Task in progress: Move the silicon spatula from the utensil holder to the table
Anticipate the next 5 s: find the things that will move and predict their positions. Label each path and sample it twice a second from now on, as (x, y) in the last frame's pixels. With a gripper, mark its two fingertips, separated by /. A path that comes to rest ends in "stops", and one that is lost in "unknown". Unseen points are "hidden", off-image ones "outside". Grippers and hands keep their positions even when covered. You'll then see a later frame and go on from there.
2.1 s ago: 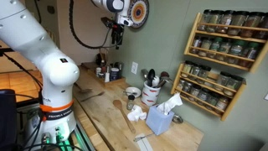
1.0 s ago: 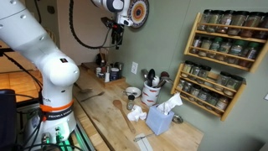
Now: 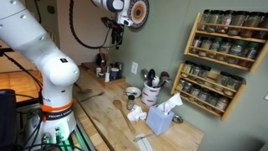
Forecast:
gripper: (118, 50)/(114, 45) (118, 50)/(114, 45) (118, 50)/(114, 45) (126, 54)/(123, 49) (139, 61)/(137, 55) (146, 67)/(145, 61) (152, 72)/(152, 67) (153, 73)/(154, 69) (154, 74)/(155, 70) (156, 79)/(157, 74) (158, 80)/(158, 78)

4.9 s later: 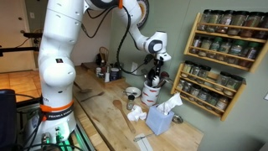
blue silicone spatula with black handle: (155, 89) (155, 89) (155, 89) (157, 87) (160, 82) (163, 74) (162, 67) (155, 60) (143, 60) (129, 70) (122, 76)
gripper: (158, 80)/(158, 77) (159, 81)/(159, 79) (159, 81)/(159, 80) (160, 80)/(160, 79) (163, 73)/(163, 73) (165, 67)/(165, 66) (165, 59)/(165, 58) (158, 52)/(158, 51) (145, 52)/(145, 52) (132, 61)/(132, 61) (124, 68)/(124, 68)

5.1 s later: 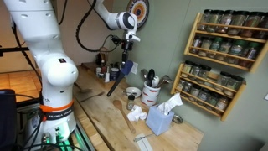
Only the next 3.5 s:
blue silicone spatula with black handle: (121, 76) (115, 80) (108, 84) (106, 88) (106, 91) (105, 93) (105, 95) (105, 96)
gripper: (124, 68)/(124, 68) (120, 70)/(120, 70) (110, 74)/(110, 75) (108, 80)/(108, 81) (111, 83)/(111, 84) (112, 84)/(113, 85) (114, 81)/(115, 83) (123, 75)/(122, 75)

